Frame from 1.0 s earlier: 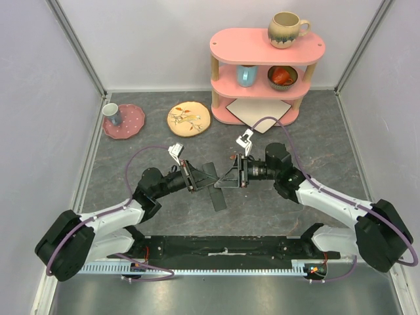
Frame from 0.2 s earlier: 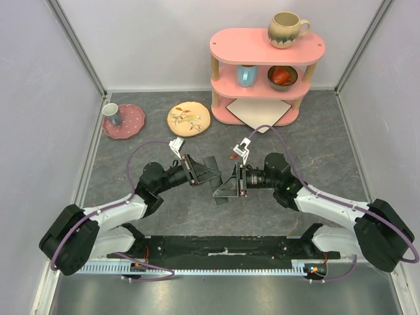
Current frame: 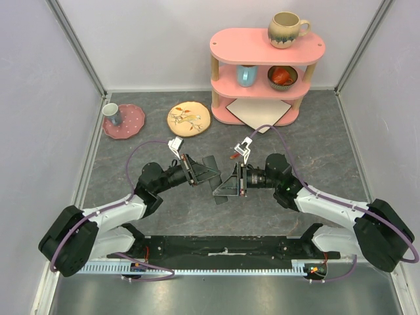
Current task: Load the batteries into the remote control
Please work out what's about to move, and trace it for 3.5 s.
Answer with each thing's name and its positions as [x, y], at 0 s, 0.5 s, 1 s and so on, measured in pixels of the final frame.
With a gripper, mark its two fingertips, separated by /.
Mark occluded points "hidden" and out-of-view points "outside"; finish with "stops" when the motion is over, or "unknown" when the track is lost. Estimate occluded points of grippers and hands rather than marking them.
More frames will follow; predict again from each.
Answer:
black remote control: [215, 180] [219, 179] [237, 175] [254, 171] [265, 169] stops
robot's left gripper: [220, 172]/[220, 171] [218, 172]/[219, 171] [200, 164]/[202, 159] [186, 173]/[191, 168] [184, 178]/[190, 173] [185, 180]/[191, 175] [182, 185]/[195, 178] [171, 178]/[186, 167]
robot's right gripper: [213, 193]/[214, 193] [215, 191]/[215, 191] [240, 167]/[241, 167] [280, 170]/[282, 170] [271, 177]/[275, 175] [259, 179]/[270, 174] [259, 163]/[281, 161] [265, 168]/[288, 168]

